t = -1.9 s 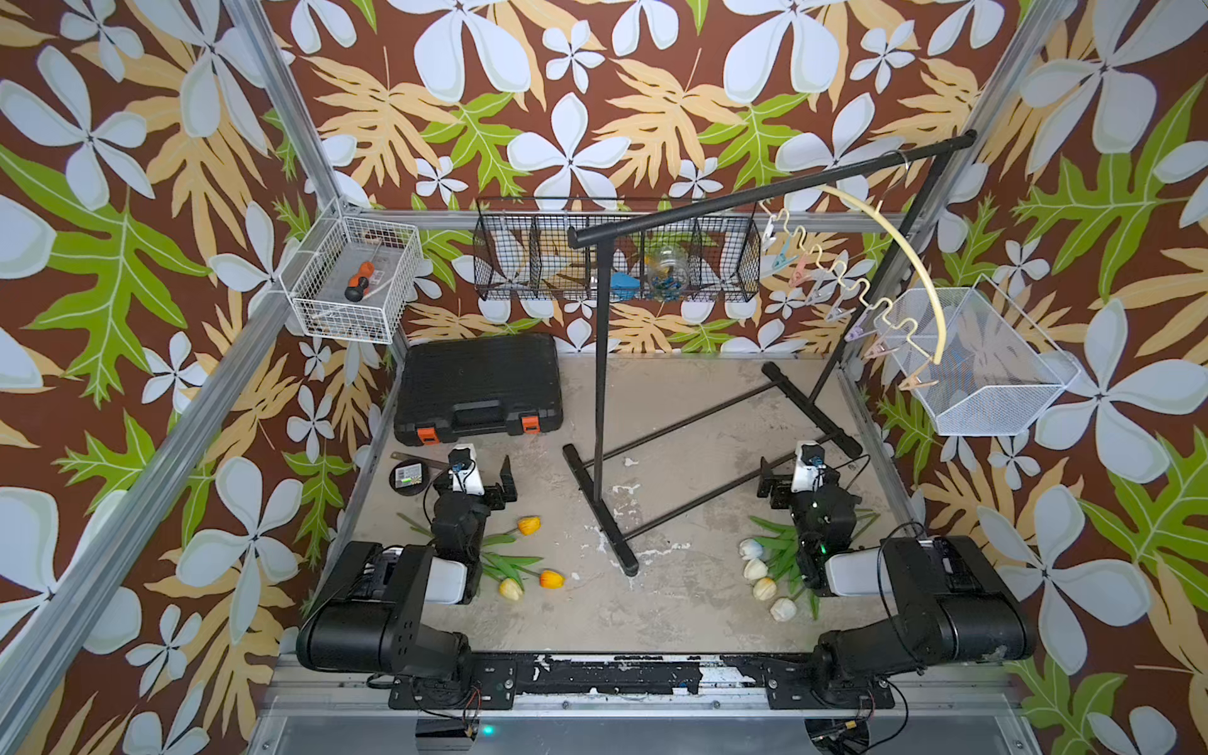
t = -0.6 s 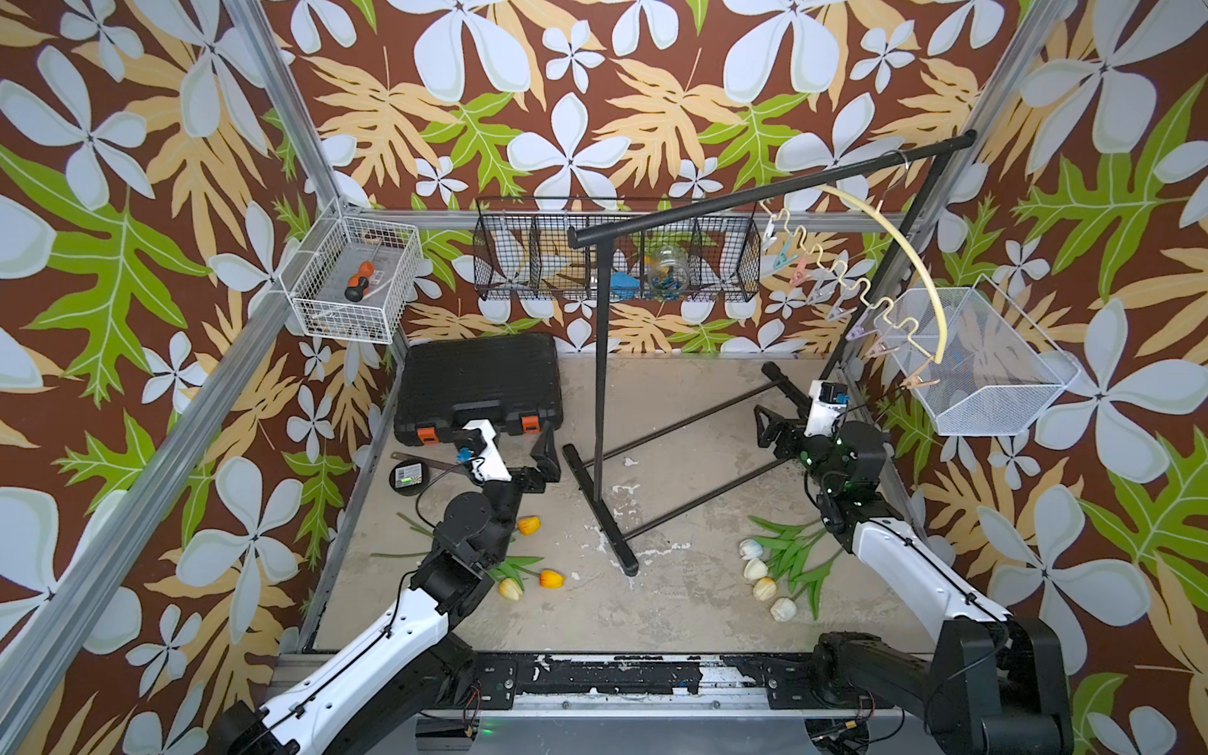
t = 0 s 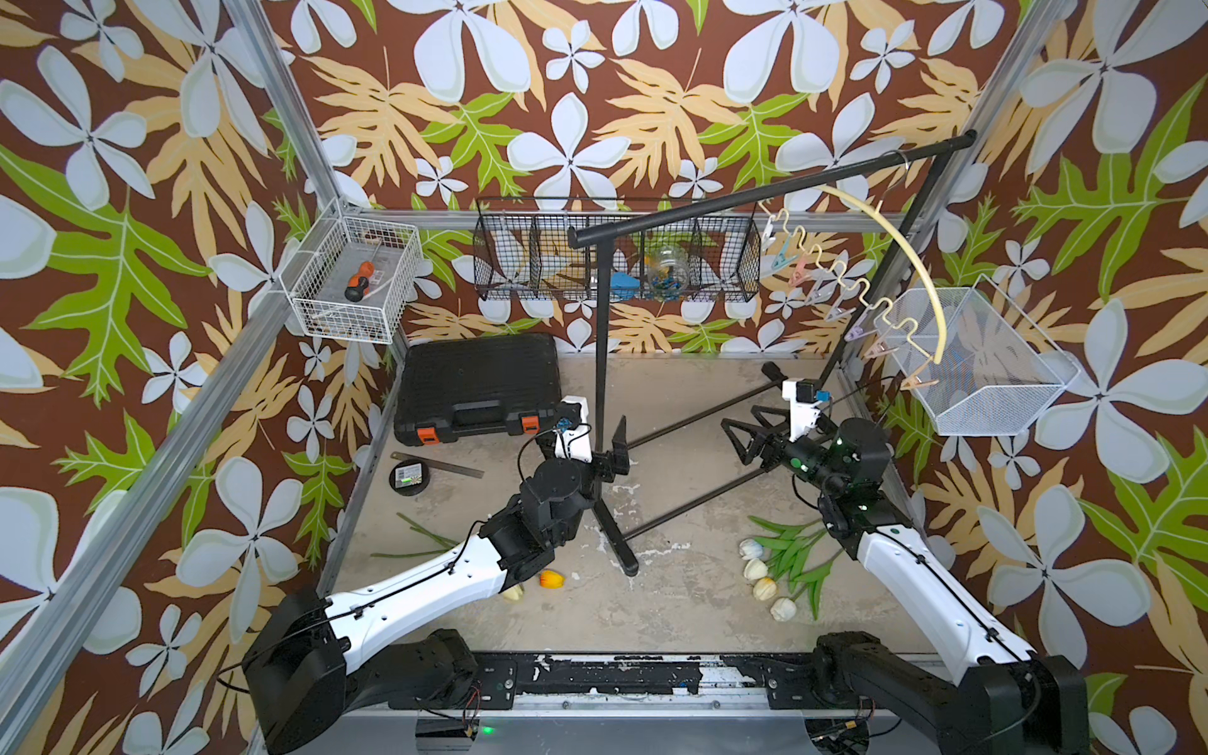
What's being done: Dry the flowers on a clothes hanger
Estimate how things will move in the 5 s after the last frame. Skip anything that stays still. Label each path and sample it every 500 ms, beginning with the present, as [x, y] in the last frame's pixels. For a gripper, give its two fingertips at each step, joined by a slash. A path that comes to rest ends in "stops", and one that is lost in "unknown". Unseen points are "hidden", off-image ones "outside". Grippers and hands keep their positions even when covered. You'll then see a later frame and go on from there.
black clothes rack: [732, 353] [716, 349] [700, 351] [683, 353] [682, 353] [681, 353] [679, 355] [678, 357] [678, 357] [683, 362] [695, 372]
yellow hanger with clips: [861, 276] [850, 276] [838, 281] [800, 291] [793, 291] [776, 294] [791, 298] [795, 304] [801, 301] [813, 310] [844, 327]
left gripper: [566, 419]/[625, 417] [556, 389]/[586, 387] [544, 379]/[561, 379] [525, 377]/[542, 377] [525, 377]/[541, 377] [525, 377]/[540, 377] [521, 379]/[536, 379] stops
right gripper: [723, 423]/[753, 408] [721, 428]/[753, 411] [723, 434]/[755, 421] [759, 436]/[789, 427] [800, 416]/[829, 416] [817, 393]/[848, 398] [815, 349]/[838, 355] [810, 357]/[827, 357] [803, 362]/[820, 359] [798, 366]/[815, 361] [806, 374]/[829, 370]

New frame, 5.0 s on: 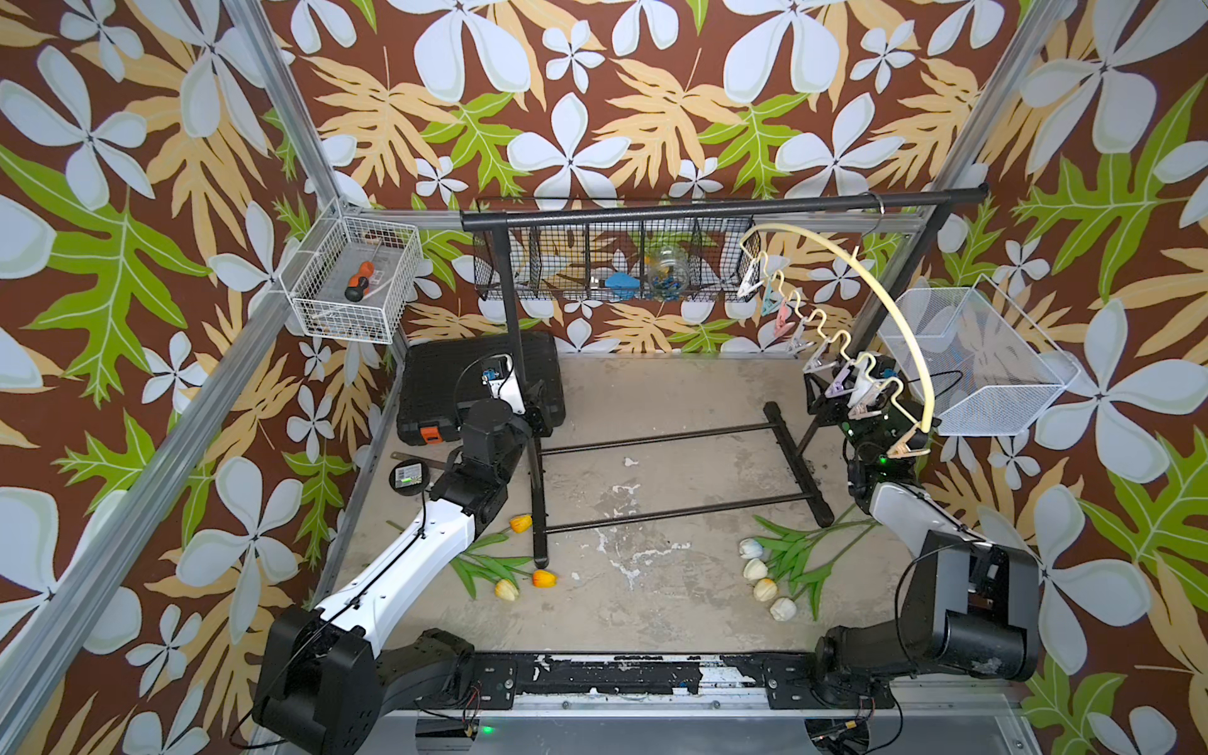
yellow hanger with clips: [844, 327] [846, 336] [849, 341] [849, 345] [842, 348] [840, 351] [837, 351] [836, 351] [832, 351] stops
left gripper: [515, 381]/[530, 381] [515, 383]/[530, 383] [514, 383]/[535, 386] [513, 389]/[542, 393] [510, 404]/[551, 407] [532, 428]/[578, 430] [524, 475]/[562, 481] [445, 487]/[478, 481] [380, 495]/[409, 480] [381, 506]/[406, 497] [403, 499]/[421, 493]
right gripper: [806, 374]/[829, 370] [810, 387]/[834, 381] [809, 399]/[837, 394] [813, 423]/[843, 418] [827, 466]/[854, 458] [828, 502]/[853, 492] [805, 520]/[829, 508] [790, 522]/[813, 508] [777, 518]/[800, 504] [768, 516]/[791, 499] [767, 512]/[790, 496]

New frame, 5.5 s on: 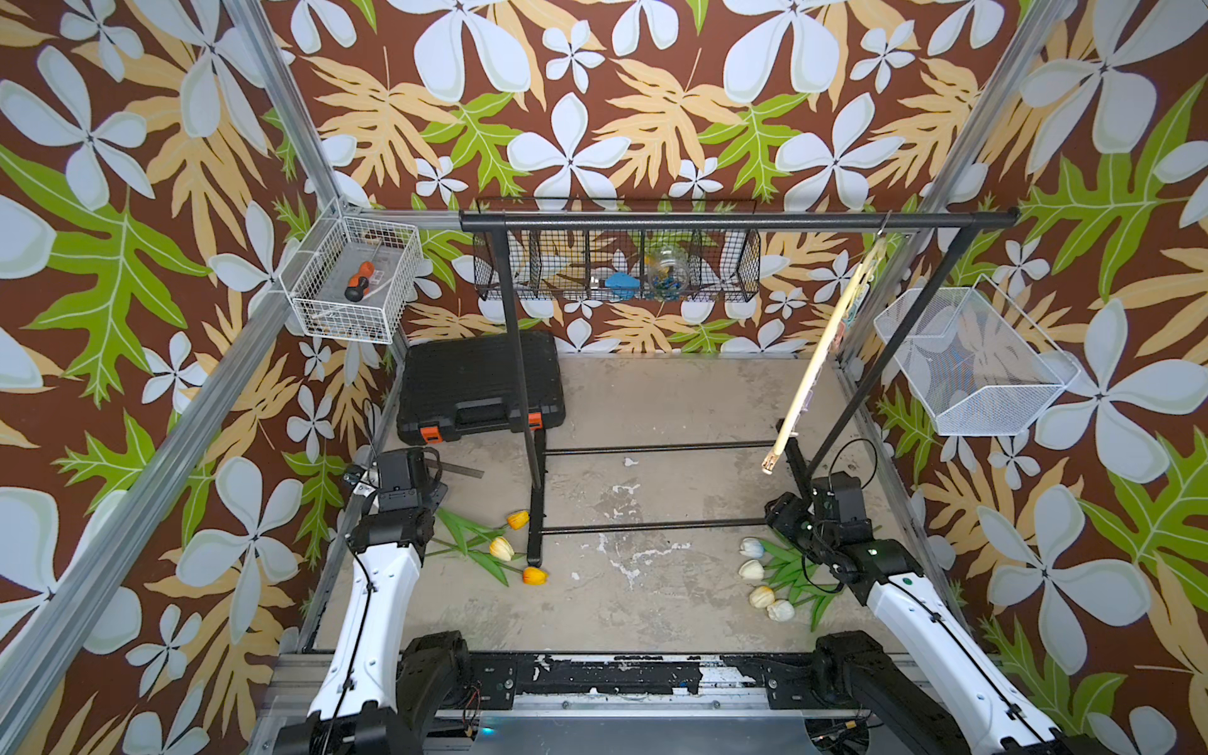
yellow tulip: [455, 523] [495, 542] [523, 547] [570, 553] [617, 530] [656, 536] [672, 543] [687, 531] [726, 525] [764, 518] [773, 514]
left gripper: [425, 491]/[436, 489] [479, 506]/[487, 508] [519, 491]/[523, 496] [578, 489]/[579, 495] [630, 485]/[630, 491] [672, 502]/[672, 510] [688, 511]/[688, 518] [704, 497]/[703, 510] [760, 444]/[754, 466] [816, 390]/[805, 422] [834, 370]/[821, 400]
right gripper: [766, 508]/[789, 493] [738, 481]/[762, 479] [719, 487]/[746, 487] [715, 485]/[738, 483] [707, 502]/[712, 487] [689, 508]/[691, 493] [687, 504]/[693, 493] [695, 500]/[701, 495] [734, 492]/[741, 486] [774, 483]/[781, 477] [786, 480]/[793, 474]

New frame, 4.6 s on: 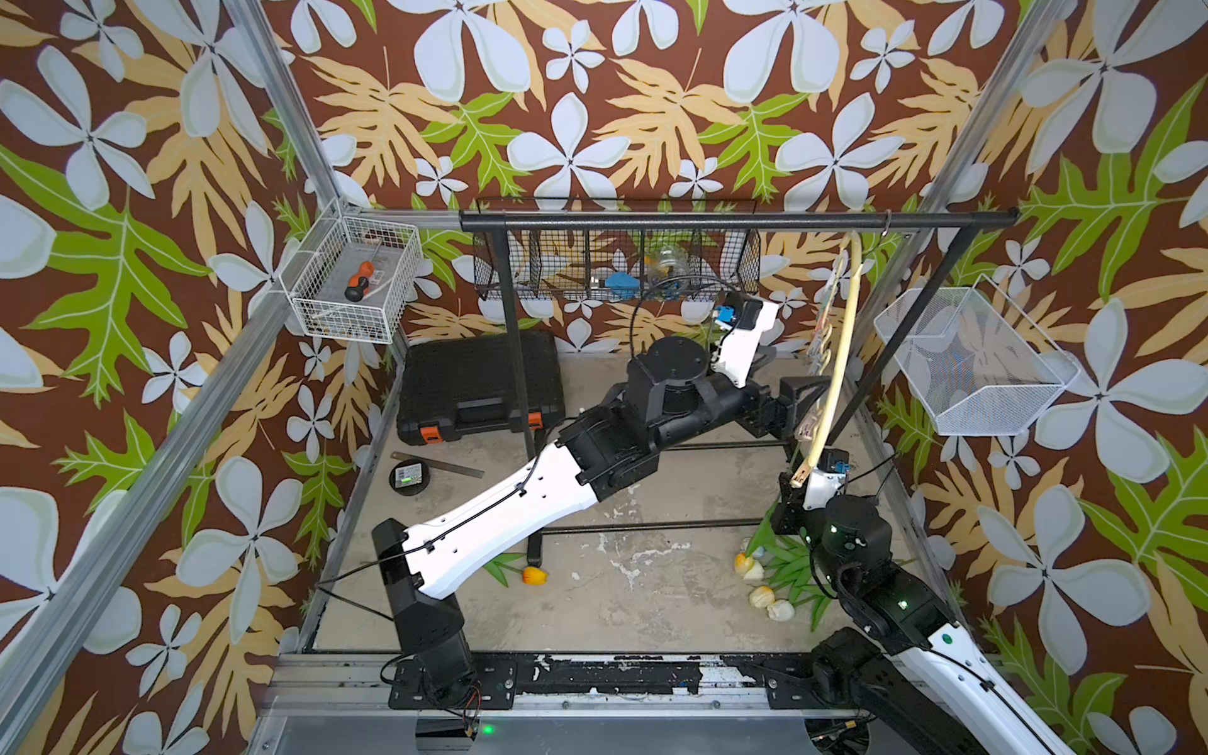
yellow hanger with clips: [832, 351] [825, 349] [800, 340] [753, 344] [768, 362] [738, 332] [760, 340] [773, 344] [781, 342] [771, 337] [769, 336]
yellow tulip: [772, 517] [774, 513] [774, 508] [787, 464] [774, 430] [781, 383] [766, 350] [740, 336] [721, 332] [710, 332] [702, 337]
left gripper: [827, 379]/[815, 413] [836, 368]/[823, 396] [808, 351]/[800, 374] [759, 338]/[757, 362] [729, 330]/[713, 362] [702, 323]/[689, 345] [708, 316]/[694, 338] [701, 316]/[687, 337] [692, 316]/[678, 335] [701, 316]/[691, 333] [705, 307]/[702, 328]
right gripper: [781, 481]/[789, 476] [787, 479]/[795, 474] [787, 462]/[795, 459] [800, 430]/[808, 427] [781, 387]/[789, 385] [791, 342]/[798, 340] [783, 321]/[791, 318] [751, 294]/[758, 291] [729, 288]/[734, 284] [720, 291]/[725, 285] [714, 291]/[720, 285]

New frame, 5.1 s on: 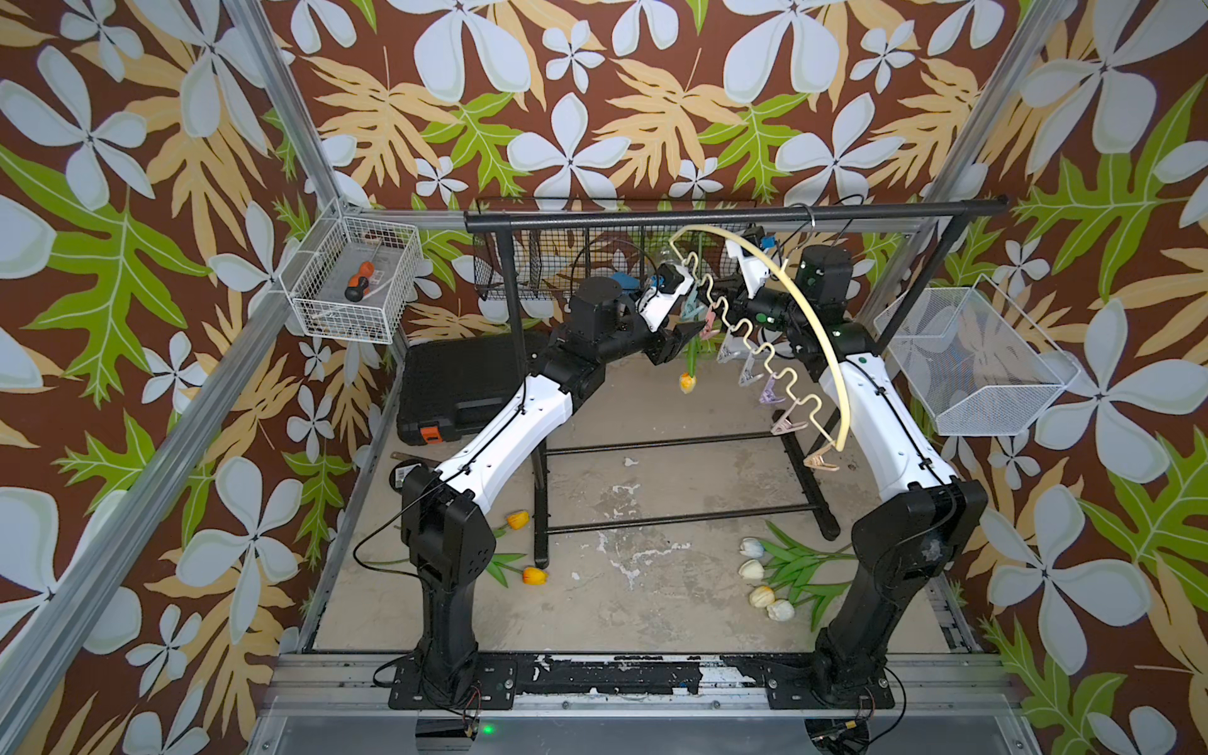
yellow tulip: [700, 338] [700, 337] [700, 336] [701, 334] [702, 334] [702, 334] [702, 334] [702, 335] [699, 342] [683, 365] [666, 387]
right gripper: [713, 291]/[719, 285] [713, 290]/[719, 285] [713, 289]/[719, 283] [713, 289]/[719, 283] [713, 288]/[719, 282] [713, 287]/[719, 281] [713, 287]/[719, 281] [713, 288]/[719, 282] [711, 296]/[717, 290] [698, 321]/[704, 315] [685, 345]/[691, 340]

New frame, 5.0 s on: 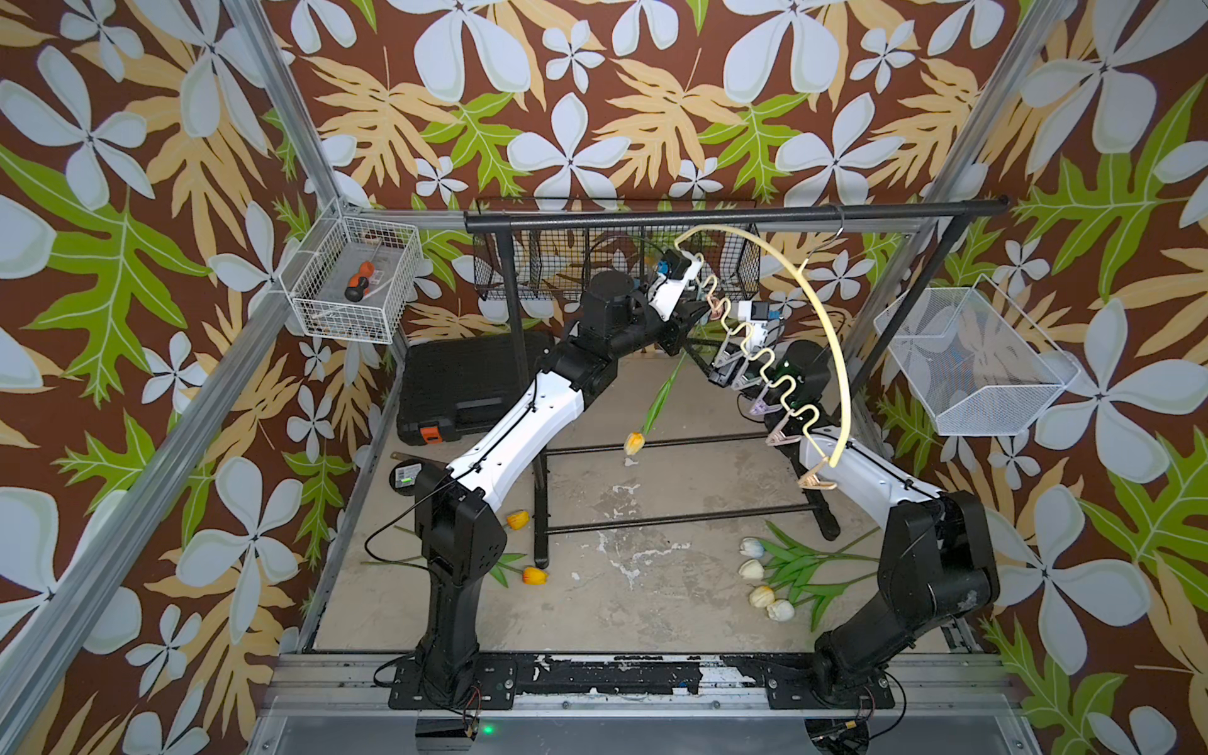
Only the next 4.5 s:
yellow hanger with clips: [772, 342] [776, 340] [776, 340] [772, 343] [768, 346] [764, 349] [733, 346] [727, 346] [731, 348] [752, 349]
yellow tulip: [666, 387] [662, 387] [662, 387] [656, 385] [650, 383] [644, 381] [714, 347] [735, 342] [730, 348] [693, 361]
left gripper: [706, 296]/[712, 308] [706, 296]/[712, 308] [706, 296]/[712, 308] [694, 308]/[703, 318] [682, 320]/[694, 328] [670, 332]/[685, 338] [653, 367]/[669, 369] [644, 409]/[662, 414] [633, 448]/[652, 455] [607, 470]/[625, 479]
right gripper: [685, 345]/[691, 340] [685, 344]/[691, 338] [685, 344]/[693, 336] [687, 346]/[699, 337] [689, 349]/[705, 338] [691, 351]/[712, 340] [708, 381]/[724, 370] [731, 416]/[752, 408] [759, 458]/[784, 450] [788, 503]/[809, 488]

